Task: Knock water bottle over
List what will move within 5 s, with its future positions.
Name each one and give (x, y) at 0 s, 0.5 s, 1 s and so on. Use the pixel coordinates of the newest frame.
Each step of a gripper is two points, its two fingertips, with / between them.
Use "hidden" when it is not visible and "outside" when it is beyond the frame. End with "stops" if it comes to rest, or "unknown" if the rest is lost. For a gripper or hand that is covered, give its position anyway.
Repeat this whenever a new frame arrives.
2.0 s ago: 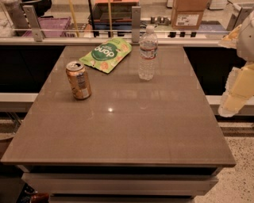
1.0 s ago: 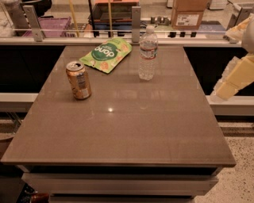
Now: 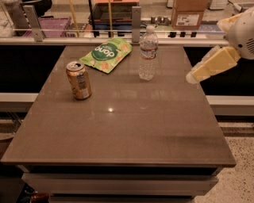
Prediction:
robot gripper with yellow fingers: (190, 79)/(219, 24) (180, 75)/(210, 28) (173, 71)/(205, 29) (167, 67)/(201, 30) (162, 64)/(195, 29) (156, 60)/(188, 26) (150, 58)/(182, 27) (142, 57)/(175, 30) (136, 57)/(169, 33) (133, 56)/(163, 35) (133, 54)/(156, 37)

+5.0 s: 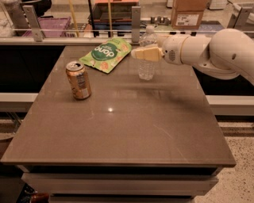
clear plastic water bottle: (148, 55) (145, 55) (144, 55) (143, 55) (146, 53) (152, 50) (162, 46) (168, 45) (168, 51) (166, 59) (164, 66)
robot gripper with yellow fingers: (133, 54)/(156, 37) (135, 50)/(145, 41) (135, 49)/(142, 42) (134, 49)/(140, 42) (136, 47)/(142, 41) (142, 44)/(147, 38) (151, 40)/(155, 34) (155, 40)/(158, 34) (154, 46)/(157, 39) (151, 54)/(154, 46) (146, 61)/(150, 53)

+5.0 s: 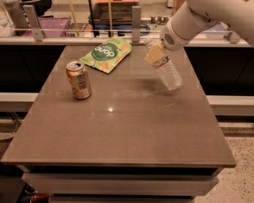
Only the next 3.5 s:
clear plastic water bottle: (164, 66) (161, 67) (159, 67) (156, 69) (153, 70) (151, 72) stops
robot gripper with yellow fingers: (146, 61)/(150, 53) (144, 63)/(148, 56) (142, 65)/(146, 57) (138, 67)/(142, 59) (135, 69)/(139, 61) (132, 72)/(136, 64) (131, 73)/(135, 65) (126, 77)/(137, 61)

